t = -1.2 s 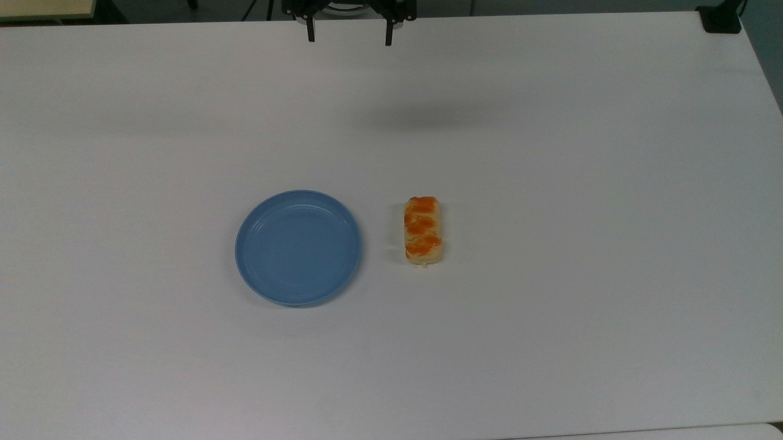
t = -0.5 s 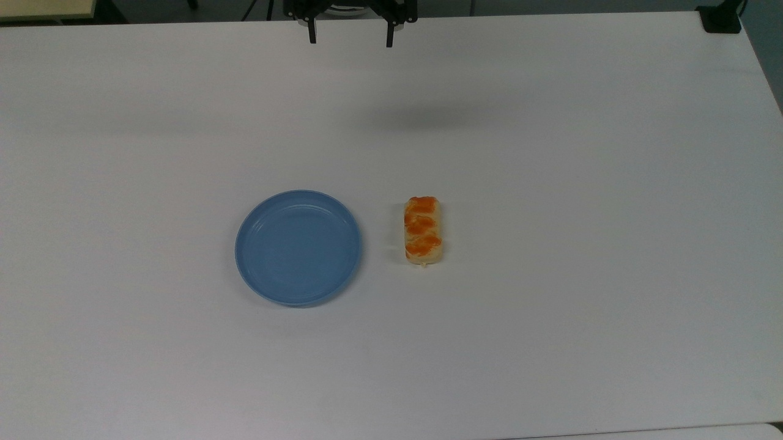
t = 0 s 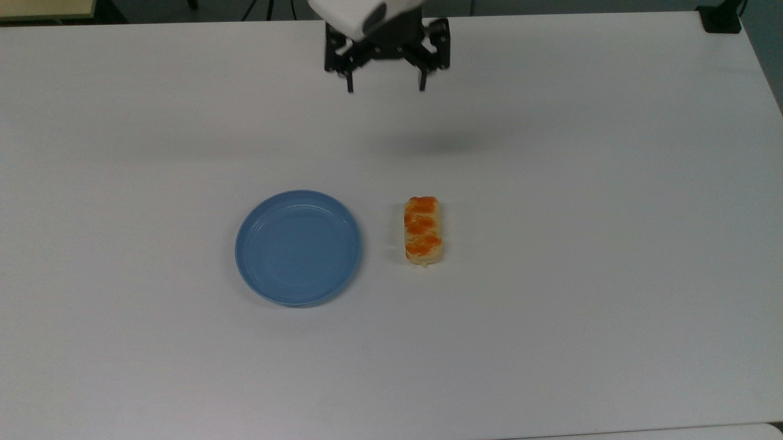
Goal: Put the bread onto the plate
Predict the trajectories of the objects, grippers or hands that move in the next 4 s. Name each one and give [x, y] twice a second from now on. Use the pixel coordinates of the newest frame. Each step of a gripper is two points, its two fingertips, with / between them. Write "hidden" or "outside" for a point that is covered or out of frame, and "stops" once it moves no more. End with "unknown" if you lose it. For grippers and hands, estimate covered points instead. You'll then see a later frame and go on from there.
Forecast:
golden bread loaf: [423, 231] [423, 231] [425, 231] [427, 233] [412, 225] [354, 217] [301, 229] stops
gripper: [355, 89]/[419, 87] [410, 183]/[465, 176] [414, 217]/[465, 211] [429, 226]/[442, 224] [425, 217]/[431, 217] [348, 203]/[353, 203] [295, 220]/[300, 220] [278, 234]/[312, 229] [264, 191]/[326, 189]

